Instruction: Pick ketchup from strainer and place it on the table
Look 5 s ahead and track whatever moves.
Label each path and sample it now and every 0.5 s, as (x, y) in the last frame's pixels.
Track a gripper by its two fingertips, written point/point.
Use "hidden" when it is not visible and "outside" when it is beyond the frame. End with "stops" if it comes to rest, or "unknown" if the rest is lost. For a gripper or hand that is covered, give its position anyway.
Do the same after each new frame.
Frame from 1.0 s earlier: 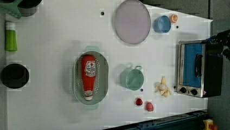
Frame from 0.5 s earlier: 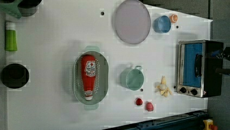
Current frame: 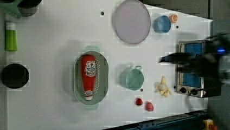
red ketchup bottle: (88, 76) (88, 76) (88, 76) (88, 76) (90, 75) (93, 75) (99, 72) (123, 54) (148, 42) (176, 40) (177, 43)
black robot gripper: (159, 61)/(176, 69) (106, 85)/(123, 87) (86, 88)/(99, 91) (83, 86)/(95, 87) (82, 81)/(94, 82) (84, 80)/(98, 81) (89, 77)/(103, 78) (112, 58)/(125, 58) (137, 44)/(150, 43) (168, 43)/(179, 42) (169, 45)/(180, 44)

